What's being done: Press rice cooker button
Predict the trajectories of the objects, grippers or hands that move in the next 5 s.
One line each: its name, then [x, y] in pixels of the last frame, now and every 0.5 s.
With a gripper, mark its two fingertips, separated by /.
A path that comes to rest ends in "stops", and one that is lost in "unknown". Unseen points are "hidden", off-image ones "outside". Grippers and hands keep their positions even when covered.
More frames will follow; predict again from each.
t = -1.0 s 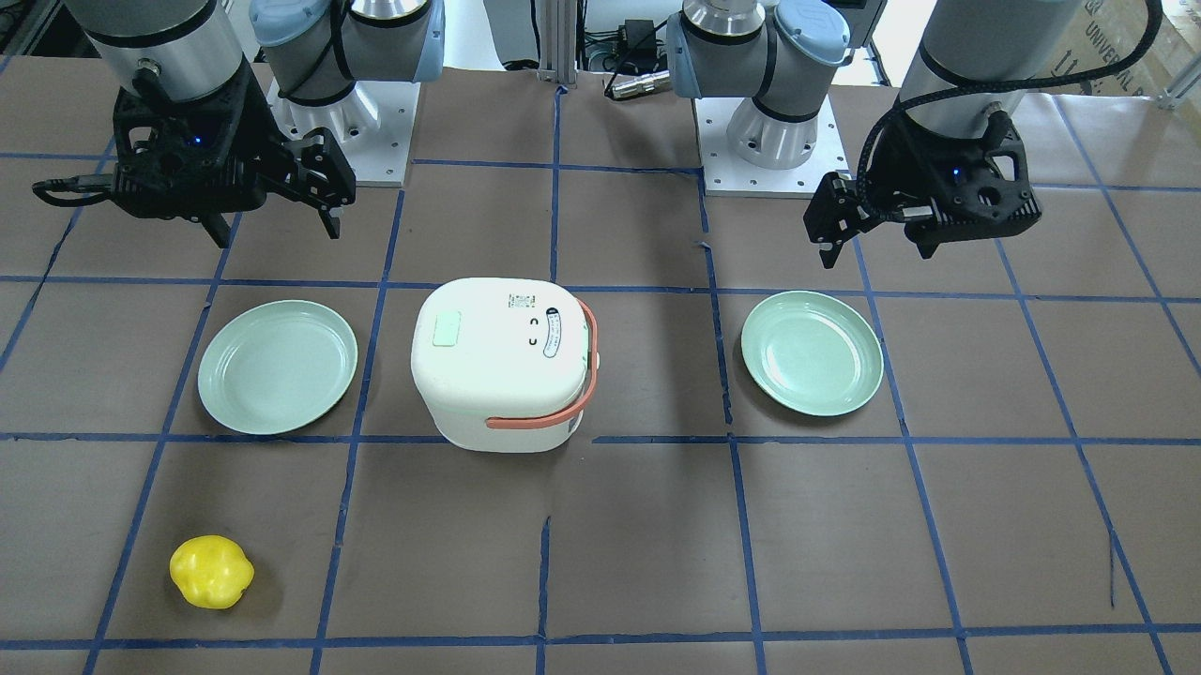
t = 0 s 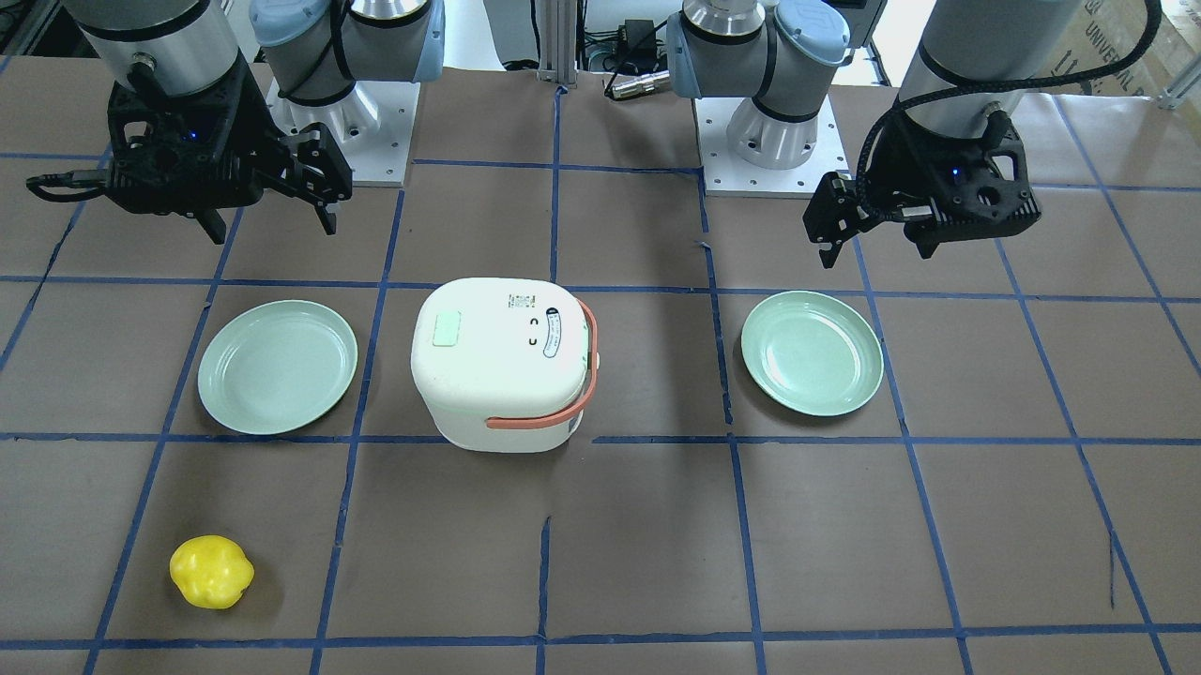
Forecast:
robot's right gripper: [327, 229]/[226, 236] [326, 222]/[222, 228] [359, 252]/[288, 255] [390, 275]/[378, 275] [417, 298]/[415, 298] [446, 324]/[446, 324] stops

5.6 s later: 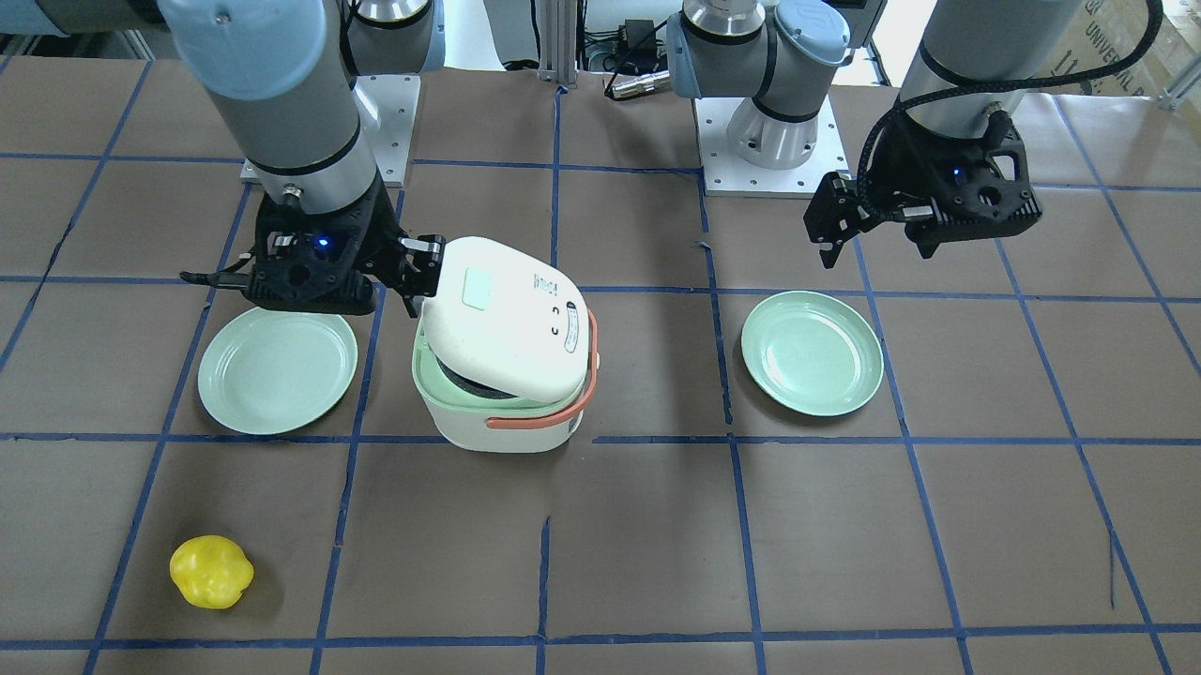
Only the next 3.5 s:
robot's right gripper: [405, 311]/[370, 309] [349, 270]/[248, 265] [286, 234]/[181, 228] [303, 252]/[203, 249] [321, 246]/[222, 243] [319, 241]/[219, 234] [325, 229]/[224, 222] [329, 227]/[228, 220]

